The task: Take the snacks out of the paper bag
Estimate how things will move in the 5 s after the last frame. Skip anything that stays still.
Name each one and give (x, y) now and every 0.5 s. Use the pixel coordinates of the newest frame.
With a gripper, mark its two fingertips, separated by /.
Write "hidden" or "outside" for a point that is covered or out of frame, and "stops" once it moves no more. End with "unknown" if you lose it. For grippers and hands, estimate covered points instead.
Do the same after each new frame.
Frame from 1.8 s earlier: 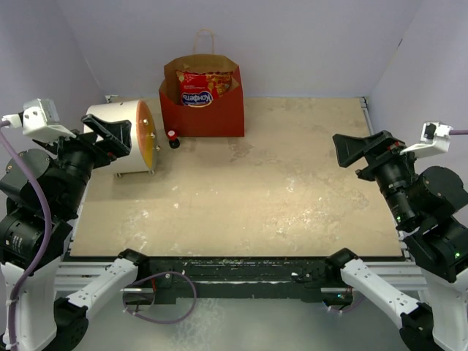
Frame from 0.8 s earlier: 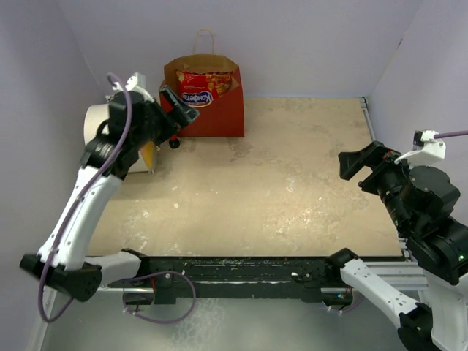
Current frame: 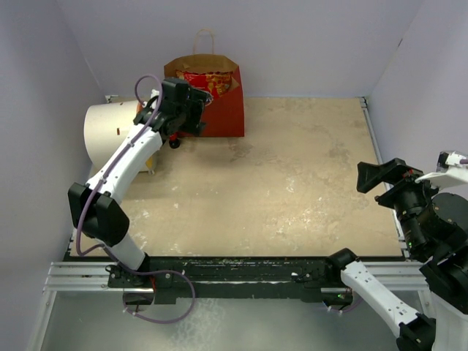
red paper bag: (203, 97) (203, 97) (207, 98) (223, 122) (235, 155) (233, 161) (232, 165) (234, 166) (228, 167) (216, 169) (215, 170)
red snack bag: (204, 95) (204, 95) (205, 94) (222, 120) (236, 150) (235, 155) (235, 160) (241, 162) (239, 165) (232, 167) (231, 168)
yellow M&M's packet: hidden hidden hidden hidden (203, 158) (202, 161) (202, 164) (214, 160) stops
robot's left gripper: (205, 122)/(211, 98) (210, 97)/(211, 96) (243, 108)/(243, 108) (262, 138)/(262, 138) (210, 172)/(210, 172) (181, 190)/(185, 184) (186, 188)/(198, 173) (193, 161)/(193, 161) (183, 130)/(183, 130) (174, 134)/(181, 130) (150, 145)/(170, 135)
robot's right gripper: (361, 160)/(392, 171) (365, 163)/(397, 173) (364, 165)/(396, 175) (356, 167)/(388, 174) (322, 156)/(351, 158) (266, 131)/(291, 130) (249, 111)/(266, 110) (264, 119)/(264, 119) (261, 142)/(261, 142) (254, 146)/(254, 146) (253, 146)/(253, 146)

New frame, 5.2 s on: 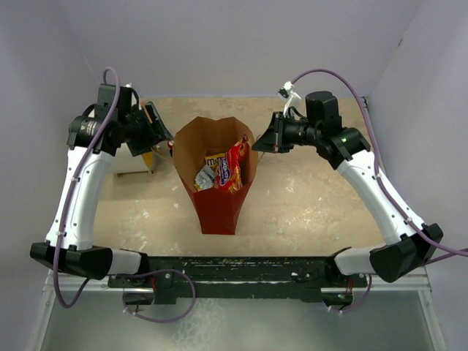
red paper bag: (215, 170) (216, 170) (182, 173) (193, 181) stops
red snack bag: (231, 168) (232, 168) (194, 176) (200, 182) (202, 183) (202, 183) (202, 184) (202, 184) (207, 183) (218, 162) (282, 142)
yellow M&M's packet: (216, 161) (216, 161) (175, 162) (178, 165) (179, 165) (180, 165) (181, 165) (183, 165) (190, 165) hidden (206, 165)
silver snack packet: (205, 177) (206, 177) (166, 173) hidden hidden hidden hidden hidden (181, 191) (190, 201) (189, 196)
robot's left gripper: (155, 147)/(172, 138) (163, 134)/(163, 134) (153, 118)/(153, 118) (170, 130)/(170, 130) (170, 129)/(170, 129) (173, 130)/(173, 130) (176, 131)/(176, 131) (178, 132)/(178, 132) (177, 132)/(177, 132) (175, 134)/(175, 134) (175, 137)/(175, 137)
robot's right gripper: (253, 146)/(253, 146) (247, 148)/(247, 148) (226, 161)/(226, 161) (236, 170)/(255, 170) (239, 143)/(262, 147) (216, 158)/(237, 163) (205, 176)/(221, 180) (204, 181)/(207, 182) (207, 172)/(207, 172) (221, 146)/(221, 146) (302, 126)/(302, 126)

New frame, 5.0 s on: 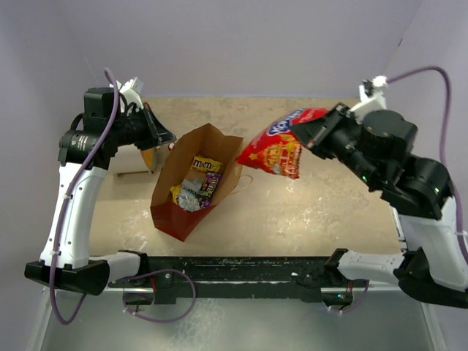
red paper bag: (196, 181) (194, 179) (189, 178) (191, 178) (192, 178) (193, 179) (209, 183) (218, 178) (221, 186) (220, 194) (222, 196)
red snack bag: (282, 142) (321, 189) (315, 186) (308, 181) (317, 200) stops
purple M&M's packet: (204, 202) (203, 200) (201, 199) (201, 199) (202, 199) (202, 200) (206, 198) (208, 193) (210, 202) (209, 206) (209, 207)
purple M&M's packet: (210, 185) (209, 185) (208, 185) (208, 185) (208, 185) (209, 185) (211, 183) (216, 173) (224, 181) (226, 183) (228, 185)
yellow M&M's packet: (206, 165) (206, 165) (206, 165) (205, 165) (206, 165) (206, 165) (210, 160) (217, 152) (230, 160) (233, 163) (236, 166)
yellow M&M's packet: (178, 194) (178, 195) (177, 196) (177, 195) (177, 195) (178, 195) hidden hidden (196, 192) (204, 196) (205, 197)
silver snack packet: (189, 196) (189, 195) (188, 195) (188, 195) (188, 195) (189, 195) (195, 185) (201, 177) (206, 186) (210, 188) (212, 189)
robot's left gripper: (175, 137)/(175, 137) (175, 137)/(175, 137) (177, 138)/(177, 138) (177, 138)/(177, 138) (177, 137)/(177, 137) (177, 138)/(177, 138) (183, 123)/(183, 123) (210, 126)/(210, 126) (222, 141)/(222, 141) (232, 151)/(232, 151) (231, 150)/(231, 150)
robot's right gripper: (294, 124)/(294, 124) (330, 171)/(330, 171) (328, 171)/(328, 171) (327, 170)/(327, 170) (321, 210)/(325, 218) (315, 206)/(327, 225) (303, 178)/(324, 187) (274, 177)/(293, 171) (256, 183)/(268, 164) (246, 206)/(246, 186) (230, 208)/(226, 190)

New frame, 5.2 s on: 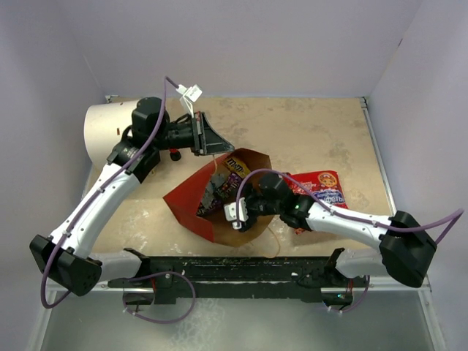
purple M&M's packet: (209, 207) (208, 209) (209, 210) hidden hidden (208, 211) (206, 212) (202, 210) stops
robot's left gripper: (234, 148)/(234, 148) (236, 158)/(236, 158) (234, 158)/(234, 158) (234, 157)/(234, 157) (230, 149)/(230, 149) (231, 150)/(231, 150) (232, 154)/(232, 154) (229, 155)/(229, 155) (221, 158)/(221, 158) stops
robot's right gripper: (232, 216)/(228, 194) (226, 215)/(224, 193) (215, 207)/(213, 186) (209, 201)/(206, 180) (216, 204)/(216, 183) (218, 215)/(216, 196) (204, 208)/(201, 189) (205, 201)/(202, 182) (210, 200)/(208, 187) (213, 209)/(209, 195) (212, 220)/(207, 207)

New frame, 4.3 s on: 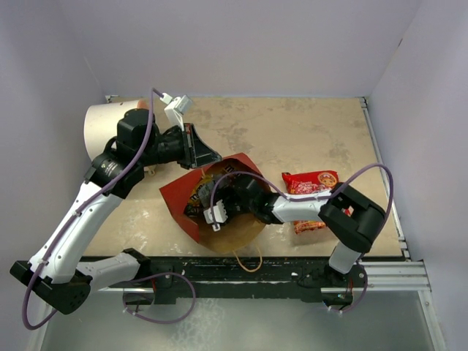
purple M&M's packet: (197, 209) (199, 211) (200, 213) (198, 206) (206, 200) (239, 149) (280, 98) (287, 116) hidden hidden (287, 155)
robot's left gripper: (221, 157)/(221, 157) (222, 159)/(222, 159) (223, 160)/(223, 160) (221, 161)/(221, 161) (213, 155)/(213, 155) stops
robot's right gripper: (215, 209)/(211, 197) (211, 217)/(206, 203) (211, 213)/(207, 202) (208, 203)/(208, 203) (216, 197)/(216, 197) (250, 181)/(250, 181) (296, 108)/(296, 108) (290, 139)/(290, 139) (290, 158)/(290, 158) (286, 157)/(291, 156) (283, 134)/(292, 133)

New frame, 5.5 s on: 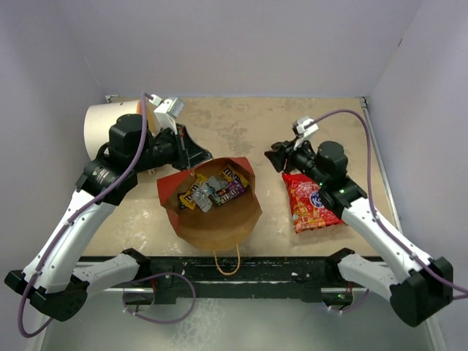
red paper bag: (211, 201) (211, 201) (209, 202) (205, 210) (207, 212) (207, 209) (204, 206) (203, 205) (209, 201) stops
purple M&M's packet: (228, 192) (228, 192) (227, 193) (225, 202) (215, 199) (211, 192) (206, 185) (217, 184) (233, 177) (271, 137) hidden
yellow M&M's packet: (235, 175) (235, 176) (235, 177) (233, 186) (227, 183) (214, 176) (209, 174) (208, 177) hidden hidden hidden
silver snack packet: (208, 193) (208, 193) (208, 194) (207, 199) (201, 202) (201, 198) hidden (204, 207) (210, 203) stops
robot's right gripper: (265, 152)/(273, 147) (216, 218)/(216, 202) (207, 229)/(202, 216) (217, 225)/(212, 211) (223, 214)/(217, 200) (217, 202)/(213, 190) (206, 194)/(205, 192) (210, 193)/(210, 190) (226, 188)/(227, 185) (275, 132)/(277, 131) (298, 118)/(300, 118)

